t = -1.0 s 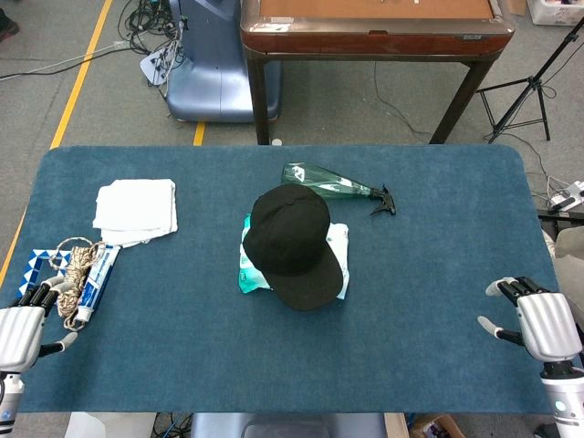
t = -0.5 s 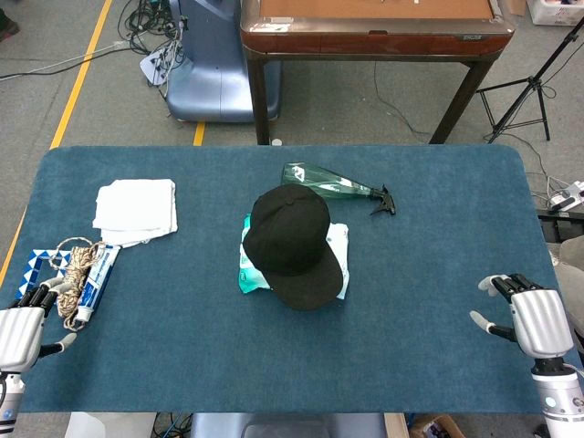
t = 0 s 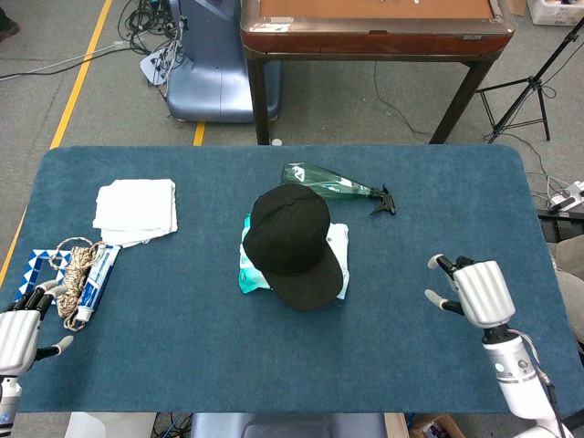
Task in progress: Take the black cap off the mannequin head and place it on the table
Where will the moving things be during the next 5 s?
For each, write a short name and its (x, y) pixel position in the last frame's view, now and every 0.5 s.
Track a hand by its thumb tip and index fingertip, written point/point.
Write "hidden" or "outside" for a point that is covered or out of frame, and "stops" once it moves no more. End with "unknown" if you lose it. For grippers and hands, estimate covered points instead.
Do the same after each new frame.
black baseball cap: (292, 246) (292, 246) (292, 246) (292, 246) (290, 244) (286, 239) (286, 238) (289, 238) (289, 235) (288, 226) (299, 198)
right robot hand: (426, 291)/(430, 266) (375, 297)/(373, 271) (345, 300)/(341, 278) (329, 300)/(327, 280) (328, 293)/(325, 274) (325, 288)/(316, 253) (321, 288)/(309, 245) (320, 287)/(308, 244) (321, 284)/(311, 241) (321, 271)/(312, 229) (330, 248)/(321, 204)

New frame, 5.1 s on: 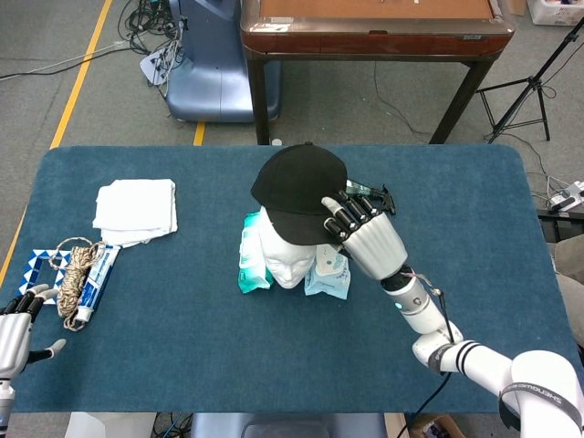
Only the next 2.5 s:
black baseball cap: (300, 194) (364, 191) (432, 232) (437, 258) (420, 278) (418, 280)
right robot hand: (331, 245)/(322, 201) (386, 244)/(382, 200) (437, 279)/(439, 239) (429, 304)/(426, 267) (400, 328)/(393, 281) (445, 317)/(441, 269)

